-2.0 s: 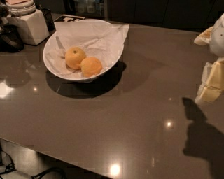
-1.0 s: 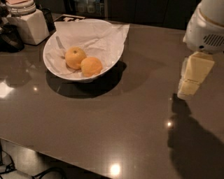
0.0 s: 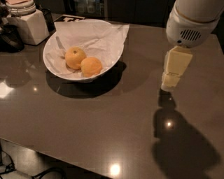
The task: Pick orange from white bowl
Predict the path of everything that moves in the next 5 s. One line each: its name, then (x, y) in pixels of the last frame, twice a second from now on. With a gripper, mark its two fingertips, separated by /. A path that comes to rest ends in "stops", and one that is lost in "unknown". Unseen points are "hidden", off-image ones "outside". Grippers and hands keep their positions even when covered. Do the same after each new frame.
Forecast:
robot gripper: (166, 90)/(171, 37) (147, 83)/(150, 33) (140, 80)/(143, 31) (127, 75)/(129, 29) (110, 69)/(111, 27) (105, 68)/(106, 28) (96, 69)/(98, 31) (91, 69)/(94, 34) (89, 69)/(93, 36) (87, 69)/(92, 38) (86, 71)/(91, 42)

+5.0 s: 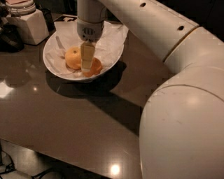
orange: (91, 67) (91, 67) (91, 67) (91, 67) (91, 67) (92, 67) (92, 67) (92, 65) (90, 61) (90, 58) (90, 58)
robot gripper: (86, 71)/(91, 42) (85, 72)/(90, 43) (85, 73)/(91, 46) (86, 75)/(92, 50) (87, 76)/(92, 55) (87, 76)/(92, 59) (87, 76)/(92, 59) (87, 74)/(91, 58) (85, 69)/(90, 53) (84, 66)/(89, 51) (84, 67)/(88, 51)

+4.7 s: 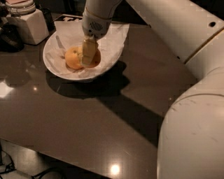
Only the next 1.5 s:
orange: (90, 57) (90, 58) (93, 61) (95, 63)
robot gripper: (85, 66)/(89, 50) (84, 67)/(88, 51) (85, 70)/(88, 53) (86, 73)/(89, 55)

